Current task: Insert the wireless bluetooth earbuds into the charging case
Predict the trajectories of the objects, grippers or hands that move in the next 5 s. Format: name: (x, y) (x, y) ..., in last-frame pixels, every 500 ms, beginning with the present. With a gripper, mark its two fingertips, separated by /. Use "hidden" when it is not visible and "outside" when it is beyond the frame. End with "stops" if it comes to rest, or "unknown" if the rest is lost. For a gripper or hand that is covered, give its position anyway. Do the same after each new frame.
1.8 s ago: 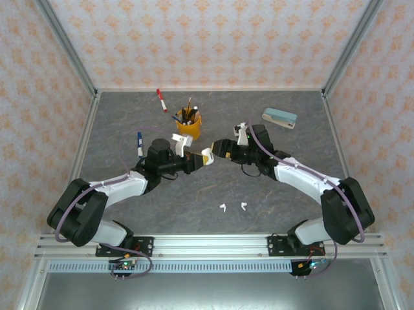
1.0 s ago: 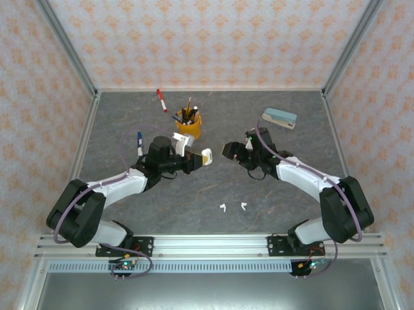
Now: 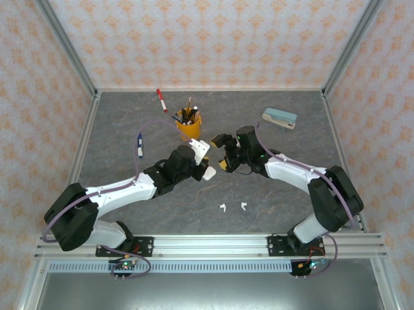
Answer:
white charging case: (208, 173) (208, 173) (208, 174) (199, 176) hidden (193, 177) hidden hidden hidden (191, 180) (196, 181)
robot's left gripper: (206, 158)/(206, 158) (187, 150)/(194, 152) (157, 149)/(177, 142) (161, 150)/(180, 141) (157, 149)/(175, 139) (155, 147)/(173, 137) (154, 147)/(172, 137) (146, 146)/(163, 135) stops
robot's right gripper: (212, 144)/(219, 161) (220, 153)/(233, 166) (210, 168)/(227, 172) (201, 168)/(216, 172) (192, 179)/(210, 180) (189, 172)/(205, 172) (178, 187)/(194, 186) (177, 172)/(194, 164) (184, 183)/(197, 170) (183, 184)/(195, 172) (190, 180)/(202, 176)

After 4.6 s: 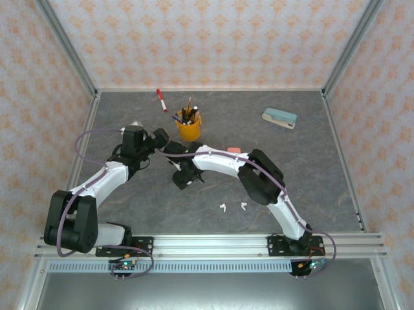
white charging case: (191, 180) (197, 181) (203, 183) (203, 183) (203, 183) (203, 183) (205, 181) (210, 170) (213, 157) (212, 154) (210, 154)
robot's left gripper: (147, 146)/(164, 135) (148, 146)/(164, 135) (148, 144)/(165, 132) (150, 143)/(166, 131) (150, 143)/(166, 131) (150, 143)/(166, 131) (151, 144)/(167, 132) (159, 154)/(173, 143) (183, 163)/(195, 157) (200, 163)/(209, 161) (205, 158)/(212, 156)
robot's right gripper: (183, 183)/(195, 173) (194, 181)/(207, 179) (193, 172)/(213, 171) (195, 178)/(214, 169) (196, 184)/(213, 175) (195, 184)/(211, 177) (197, 182)/(210, 178) (205, 165)/(218, 168) (212, 150)/(222, 158) (211, 147)/(219, 156) (209, 147)/(216, 157)

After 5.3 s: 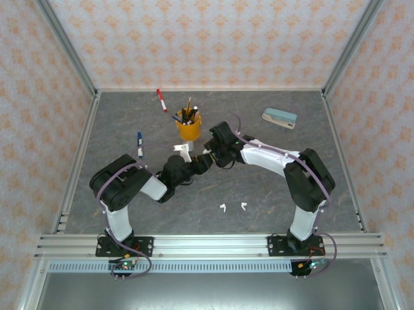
white charging case: (209, 154) (209, 153) (209, 152) (210, 150) (213, 148) (216, 154) (215, 153) (212, 149) (210, 145) (207, 137) (207, 135)
robot's left gripper: (206, 157)/(212, 155) (208, 156)/(213, 155) (209, 154)/(212, 154) (209, 154)/(212, 153) (214, 149)/(216, 150) (215, 156)/(217, 157) (215, 155)/(216, 156) (213, 154)/(215, 155) (210, 149)/(212, 150) (207, 139)/(209, 139) (207, 137)/(209, 138)
robot's right gripper: (209, 148)/(216, 158) (209, 147)/(215, 157) (209, 147)/(215, 157) (211, 140)/(221, 155) (229, 144)/(244, 151) (221, 149)/(234, 151) (218, 152)/(230, 154) (228, 155)/(240, 158) (228, 145)/(234, 152) (221, 136)/(223, 144) (216, 133)/(217, 140)

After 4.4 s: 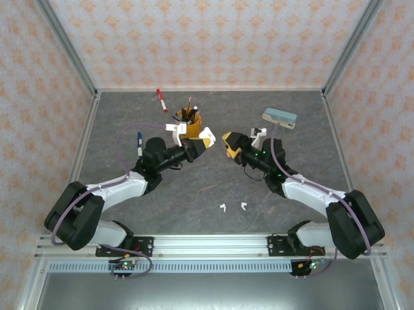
white charging case: (207, 137) (207, 135) (207, 134) (207, 133) (207, 131) (208, 129) (215, 127) (221, 139) (221, 143) stops
robot's left gripper: (207, 140)/(209, 140) (207, 137)/(209, 138) (208, 137)/(209, 137) (208, 136)/(209, 136) (207, 135)/(209, 136) (201, 138)/(209, 138) (190, 129)/(203, 131) (200, 141)/(210, 147) (206, 145)/(214, 151) (215, 145)/(219, 149) (217, 151)/(220, 155)
robot's right gripper: (224, 137)/(226, 145) (216, 134)/(218, 142) (213, 133)/(214, 138) (213, 132)/(213, 135) (213, 133)/(213, 135) (216, 131)/(216, 132) (223, 128)/(224, 129) (230, 139)/(230, 139) (229, 143)/(229, 143) stops

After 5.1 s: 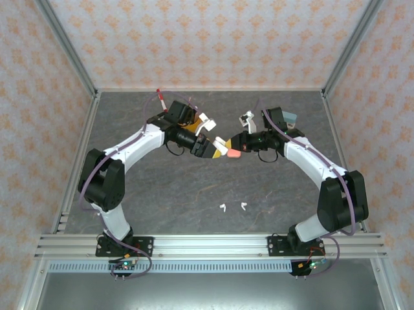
white charging case: (221, 146) (221, 146) (221, 146) (221, 146) (202, 136) (193, 134) (183, 132) (175, 132) stops
robot's left gripper: (218, 152)/(220, 155) (218, 150)/(221, 153) (220, 148)/(221, 150) (221, 149)/(222, 150) (200, 139)/(203, 140) (195, 141)/(199, 143) (183, 135)/(187, 136) (175, 136)/(180, 137) stops
robot's right gripper: (228, 145)/(228, 145) (228, 145)/(228, 145) (228, 146)/(228, 146) (226, 143)/(234, 145) (237, 148)/(248, 152) (231, 192)/(245, 191) (220, 203)/(233, 198) (215, 204)/(228, 199) (218, 206)/(231, 201) (218, 206)/(229, 202) (221, 205)/(228, 203)

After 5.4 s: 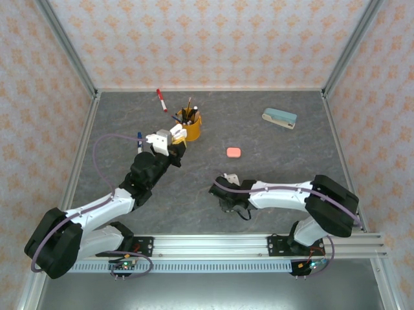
white charging case: (179, 132) (183, 135) (191, 141) (200, 150) (204, 146) (208, 142) (208, 140) stops
white earbud: (228, 210) (226, 202) hidden hidden hidden (216, 136) (212, 135) hidden hidden hidden hidden
robot's left gripper: (179, 136)/(183, 138) (183, 139)/(187, 140) (192, 145)/(195, 147) (200, 153)/(202, 156) (205, 150)/(208, 154) (207, 145)/(210, 149) (208, 143)/(211, 147) (208, 143)/(211, 147) stops
robot's right gripper: (227, 202)/(232, 201) (225, 193)/(231, 192) (226, 174)/(231, 173) (229, 153)/(234, 152) (227, 137)/(233, 136) (220, 135)/(226, 133) (215, 133)/(220, 131) stops

